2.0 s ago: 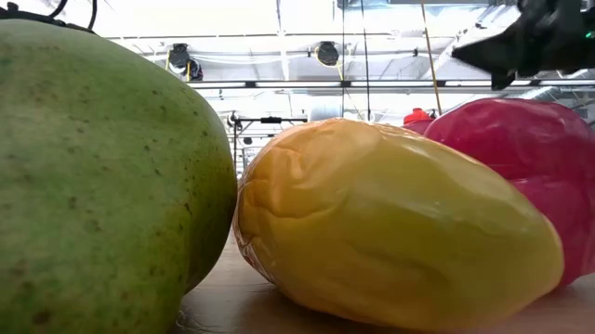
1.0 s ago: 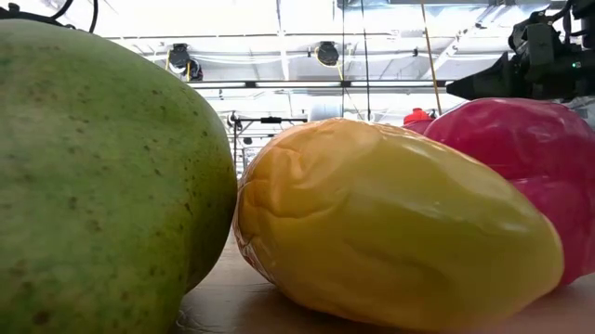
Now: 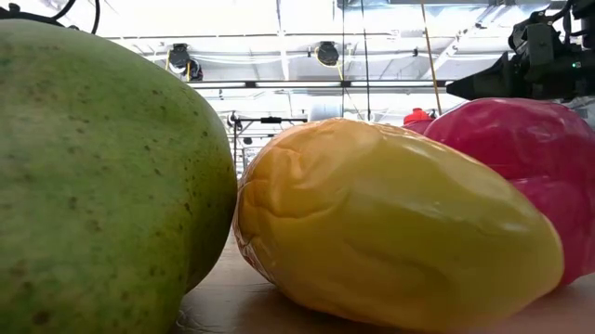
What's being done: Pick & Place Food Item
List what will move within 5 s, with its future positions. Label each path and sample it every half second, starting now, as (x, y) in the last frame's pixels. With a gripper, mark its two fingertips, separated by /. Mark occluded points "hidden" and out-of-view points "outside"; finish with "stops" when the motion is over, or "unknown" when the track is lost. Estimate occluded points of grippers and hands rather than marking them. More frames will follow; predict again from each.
robot's left gripper: (164, 93)/(161, 90) (164, 93)/(161, 90) (164, 95)/(161, 92) (164, 96)/(161, 93) (164, 96)/(161, 93) (165, 97)/(163, 95) (164, 102)/(162, 99) stops
robot's right gripper: (448, 116)/(448, 116) (448, 116)/(448, 116) (448, 116)/(448, 116) (448, 116)/(448, 116) (447, 95)/(447, 95) (440, 26)/(437, 31) (409, 36)/(389, 48) (450, 29)/(391, 79) (501, 54)/(396, 134) (538, 182)/(397, 207) (557, 181)/(391, 207)

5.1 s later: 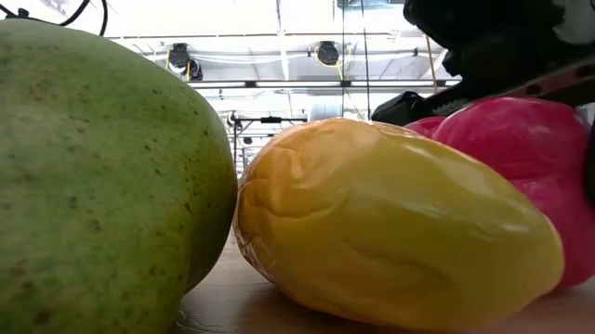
pink dragon fruit: (507, 192) (418, 83) (426, 37) (434, 6) (449, 38) (371, 42) (301, 128) hidden hidden hidden hidden
yellow papaya: (394, 225) (374, 224) stops
green speckled mango: (84, 186) (58, 182) (50, 181) (45, 180) stops
robot's right gripper: (553, 198)/(393, 217) (451, 116)/(364, 143) outside outside/(421, 7) (455, 39)/(436, 61) (377, 39)/(375, 53) (289, 140)/(299, 138) (287, 177)/(300, 170) (286, 93)/(298, 100) (363, 8)/(361, 20) (418, 44)/(418, 44)

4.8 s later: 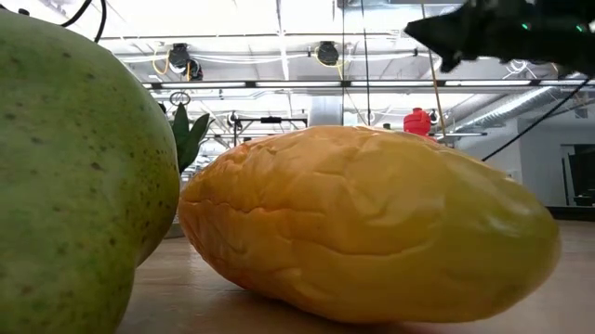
yellow papaya: (370, 224) (370, 224) (370, 224) (370, 224) (370, 224) (370, 224) (370, 224) (349, 222) (272, 216) (302, 211) (276, 209)
robot's right gripper: (402, 32)/(402, 33) (418, 54)/(418, 54) (417, 58)/(417, 58) (411, 22)/(411, 22) (318, 5)/(318, 5) (293, 19)/(293, 19) (283, 63)/(283, 63) (303, 112)/(303, 112) (301, 200)/(301, 200) (290, 86)/(290, 86) (273, 176)/(273, 176)

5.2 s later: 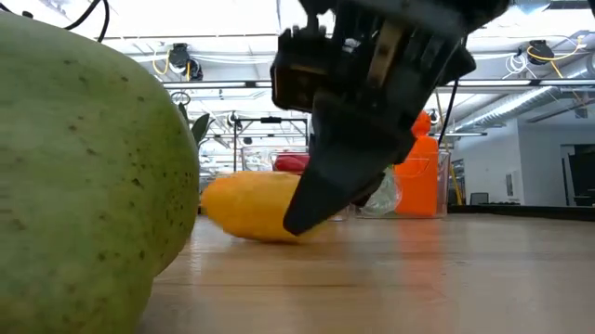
yellow papaya: (267, 207) (276, 205) (284, 205) (281, 207) (279, 207) (262, 204) (263, 204) (253, 186) (290, 0) hidden (452, 12)
green speckled mango: (59, 182) (67, 183) (76, 185) stops
robot's right gripper: (285, 226)/(285, 226) (289, 108)/(289, 108) (291, 111)/(291, 112) (302, 145)/(295, 137) (314, 181)/(281, 158) (286, 221)/(264, 194) (277, 231)/(257, 208) (254, 208)/(242, 196) (280, 2)/(270, 16) outside (465, 28)/(448, 47)

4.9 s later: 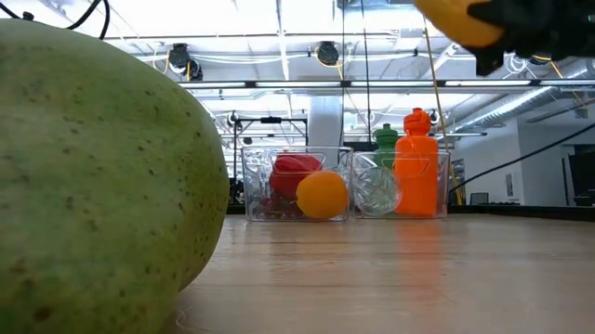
yellow papaya: (460, 11) (418, 17) (376, 23) (317, 114) (308, 144) (310, 153) hidden hidden hidden hidden hidden
robot's left gripper: (166, 118)/(165, 116) (166, 118)/(165, 116) (167, 119)/(166, 117) (166, 121)/(166, 119) (167, 120)/(166, 119) (166, 121)/(166, 119) (166, 122)/(165, 120) (166, 122)/(165, 121) (167, 109)/(166, 107) (159, 108)/(156, 105) (159, 83)/(155, 80)
robot's right gripper: (463, 16)/(446, 36) (464, 47)/(449, 64) (374, 34)/(375, 45) (306, 129)/(311, 128) (313, 158)/(319, 153) (319, 166)/(323, 160) (319, 165)/(329, 159) (331, 18)/(332, 30) (426, 12)/(426, 13) (430, 49)/(430, 49) (430, 52)/(430, 52)

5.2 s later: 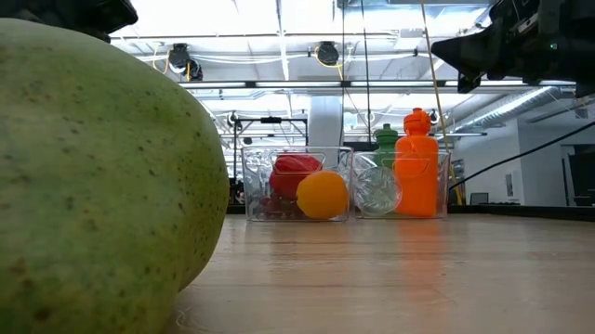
robot's left gripper: (144, 102)/(139, 100) (140, 181)/(134, 181) (201, 217)/(197, 218) (241, 147)/(237, 147) (206, 23)/(201, 20) (188, 68)/(187, 65) (190, 77)/(189, 74) stops
robot's right gripper: (430, 51)/(430, 52) (430, 52)/(430, 52) (429, 54)/(429, 55) (425, 63)/(425, 63) (422, 72)/(422, 72) (414, 61)/(414, 61) (379, 63)/(379, 63) (313, 97)/(310, 93) (271, 180)/(263, 166) (263, 194)/(253, 180) (255, 210)/(244, 196)

